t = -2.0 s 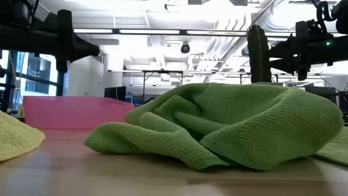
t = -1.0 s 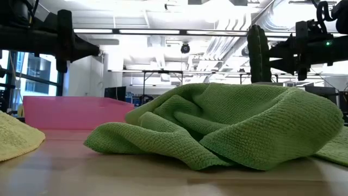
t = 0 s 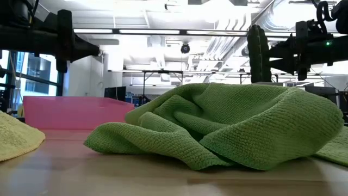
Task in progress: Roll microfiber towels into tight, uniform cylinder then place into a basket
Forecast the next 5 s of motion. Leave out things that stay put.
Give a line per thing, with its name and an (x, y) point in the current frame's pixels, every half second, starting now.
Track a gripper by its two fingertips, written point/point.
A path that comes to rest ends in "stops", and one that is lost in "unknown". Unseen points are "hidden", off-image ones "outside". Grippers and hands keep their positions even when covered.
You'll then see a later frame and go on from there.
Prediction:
robot's left gripper: (100, 44)/(100, 43) (100, 44)/(100, 43) (100, 44)/(100, 43) (100, 44)/(100, 43) (100, 43)/(100, 42) (100, 37)/(100, 36) (97, 24)/(97, 22) outside outside (168, 23)/(168, 21) (166, 21)/(165, 19)

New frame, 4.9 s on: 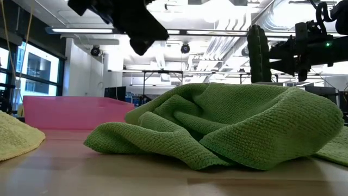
yellow microfiber towel: (14, 137) (14, 137) (12, 135) (10, 133) (5, 134) (2, 136) stops
robot's left gripper: (169, 26)/(168, 23) (156, 13)/(154, 9) (85, 73)/(84, 70) outside outside outside (68, 37)/(68, 36) (110, 23)/(110, 21) (123, 22)/(124, 21) (121, 22)/(121, 20) (120, 22)/(120, 21)
robot's right gripper: (262, 57)/(265, 66) (262, 57)/(265, 66) (262, 57)/(265, 65) (262, 57)/(265, 65) (262, 57)/(265, 66) (262, 57)/(265, 66) (267, 26)/(264, 39) outside/(273, 11) outside/(252, 14) (258, 5)/(251, 29) (342, 11)/(315, 48)

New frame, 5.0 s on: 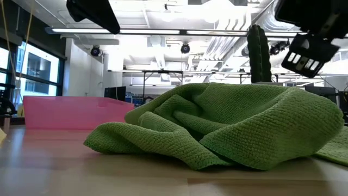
light green microfiber towel: (334, 145) (334, 145) (337, 147) (341, 139) (344, 129) (345, 128) (345, 129) (345, 129) (345, 129) (345, 130) (345, 132)
robot's right gripper: (342, 11)/(315, 48) outside/(318, 102) outside/(342, 152) outside outside outside (233, 64)/(237, 64) (204, 93)/(211, 97) (200, 121)/(207, 121) (268, 134)/(271, 128) (325, 110)/(326, 101)

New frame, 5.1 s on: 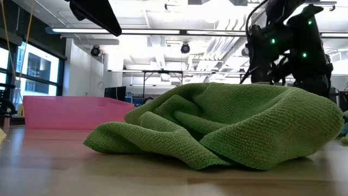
teal microfiber towel: (307, 123) (307, 123) (307, 123) (314, 122) (326, 117) (320, 118) (312, 120) (309, 121) stops
robot's left gripper: (121, 25)/(122, 24) (121, 25)/(122, 24) (121, 25)/(121, 24) (120, 24)/(121, 23) (120, 24)/(121, 23) (121, 24)/(121, 23) (121, 24)/(121, 23) (123, 23)/(124, 22) (117, 36)/(117, 35) (121, 36)/(122, 34) (119, 36)/(120, 31)
robot's right gripper: (322, 108)/(323, 100) (226, 85)/(232, 85) (243, 127)/(248, 121) (309, 119)/(307, 108) (328, 100)/(323, 89) (305, 105)/(309, 94) (258, 127)/(265, 120) (233, 111)/(241, 110) (208, 85)/(210, 96) (213, 99)/(214, 102) (210, 100)/(209, 102)

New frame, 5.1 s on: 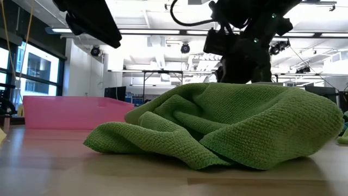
green microfiber towel: (226, 126) (226, 126) (226, 126) (227, 127) (225, 120) (206, 95) (206, 91) (206, 91) (207, 90) (202, 89) (200, 88)
robot's left gripper: (121, 36)/(122, 30) (123, 39)/(125, 32) (126, 46)/(127, 40) (127, 46)/(128, 41) (148, 29)/(150, 22) (179, 3)/outside (188, 7)/outside (194, 21)/(197, 14) (203, 4)/outside (201, 0)/outside (203, 15)/(206, 10)
robot's right gripper: (215, 102)/(211, 103) (201, 111)/(193, 113) (206, 122)/(196, 128) (204, 127)/(203, 127) (203, 79)/(203, 79) (202, 29)/(202, 29) (199, 27)/(199, 27) (200, 28)/(200, 28) (200, 31)/(200, 31) stops

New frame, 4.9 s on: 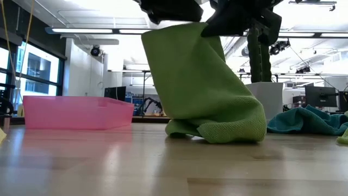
green microfiber towel: (199, 87) (204, 92) (204, 91) (207, 90) (203, 92) (204, 89) (205, 88) (206, 88) (207, 87) stops
robot's left gripper: (203, 10)/(205, 5) (193, 36)/(195, 32) (179, 51)/(180, 46) (179, 49)/(180, 49) (156, 65)/(156, 65) (157, 64)/(157, 64) (158, 64)/(158, 64) (159, 63)/(159, 63) (161, 61)/(161, 61) stops
robot's right gripper: (201, 33)/(201, 33) (200, 33)/(200, 33) (200, 33)/(200, 33) (204, 27)/(204, 27) (251, 58)/(243, 63) (242, 26)/(232, 34) (243, 22)/(233, 31) (237, 45)/(231, 51) (241, 52)/(240, 53) (242, 45)/(234, 53) (236, 36)/(232, 40)

